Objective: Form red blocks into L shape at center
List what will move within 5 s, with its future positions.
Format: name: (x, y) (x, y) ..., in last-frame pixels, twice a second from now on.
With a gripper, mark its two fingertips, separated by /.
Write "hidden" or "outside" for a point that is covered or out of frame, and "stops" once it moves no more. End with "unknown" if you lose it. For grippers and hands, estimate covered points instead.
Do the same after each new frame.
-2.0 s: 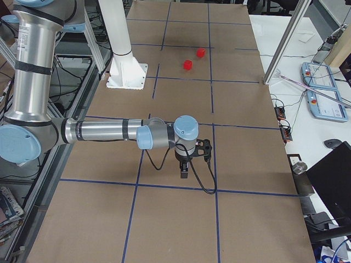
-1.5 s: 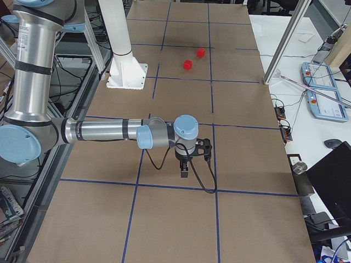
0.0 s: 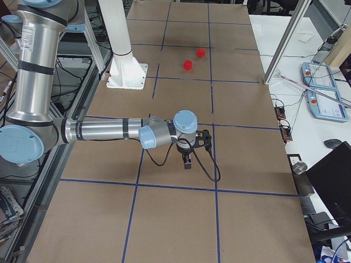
red block: hidden hidden (185, 145) (186, 144) (186, 142) (188, 133) (190, 112) (186, 94) (183, 80) (183, 74) (182, 74)
robot's right gripper: (184, 148)/(187, 165) (184, 138)/(187, 153) (184, 134)/(186, 148) (185, 136)/(188, 150) (185, 139)/(187, 150) (187, 130)/(189, 138) (191, 107)/(192, 114) (186, 88)/(186, 95) (184, 75)/(183, 81) (184, 71)/(182, 76) (183, 72)/(181, 77)

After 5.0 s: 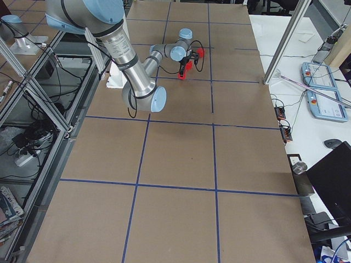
robot's left gripper: outside/(198, 0) outside/(198, 0) outside/(198, 0) outside/(198, 0) outside/(198, 0) outside/(198, 0) outside/(198, 1) (200, 10)/(197, 13) (197, 29)/(192, 31) (190, 44)/(185, 48) (187, 54)/(182, 59)
robot's right gripper: (183, 72)/(181, 77) (182, 72)/(181, 77) (181, 73)/(180, 78) (181, 73)/(180, 78) (181, 73)/(180, 79) (181, 72)/(180, 78) (181, 67)/(181, 76) (181, 67)/(181, 77) (184, 71)/(182, 81) (183, 78)/(180, 89) (183, 79)/(181, 90)

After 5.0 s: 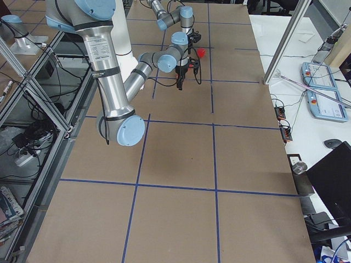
red block: (188, 65) (188, 65) (188, 65) (188, 65) (189, 66) (189, 71) (189, 75) stops
robot's left gripper: (188, 55)/(182, 59) (189, 60)/(184, 65) (188, 62)/(183, 67) (190, 64)/(186, 67) (193, 64)/(190, 68) (192, 67)/(191, 71) (189, 72)/(189, 76) stops

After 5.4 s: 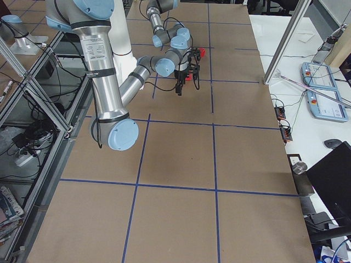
robot's left gripper: (187, 73)/(187, 78) (187, 73)/(187, 78) (187, 70)/(186, 78) (189, 64)/(187, 71) (200, 51)/(197, 57) (206, 44)/(202, 50) (205, 46)/(200, 52) (204, 47)/(200, 53) (203, 49)/(198, 54) (201, 50)/(197, 55) (201, 52)/(199, 55)

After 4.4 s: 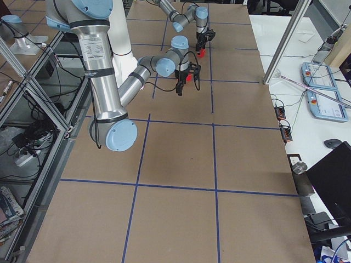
red block: (201, 53) (201, 53) (196, 56) (191, 58) hidden hidden hidden hidden hidden (188, 70) (188, 70)
robot's left gripper: (202, 50)/(197, 55) (201, 52)/(198, 55) (199, 54)/(198, 58) (185, 56)/(188, 60) (179, 60)/(184, 62) (179, 63)/(186, 64) (180, 64)/(187, 64) (181, 66)/(188, 66) (182, 67)/(189, 67) stops

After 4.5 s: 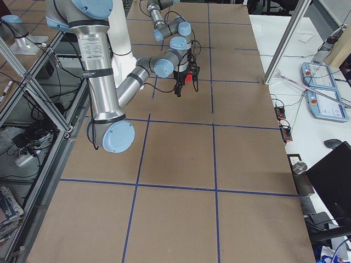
robot's left gripper: (182, 69)/(189, 69) (183, 69)/(189, 70) (183, 70)/(190, 70) (183, 70)/(190, 70) (183, 70)/(190, 70) (181, 70)/(192, 70) (179, 68)/(191, 69) (182, 58)/(194, 60) (186, 45)/(195, 48) (191, 32)/(196, 36) (192, 17)/(194, 22)
robot's right gripper: (183, 86)/(179, 96) (183, 86)/(179, 96) (183, 86)/(179, 96) (183, 85)/(179, 96) (183, 86)/(179, 96) (183, 85)/(179, 96) (183, 86)/(179, 96) (186, 87)/(181, 98) (195, 93)/(190, 106) (195, 102)/(192, 115) (195, 118)/(193, 133)

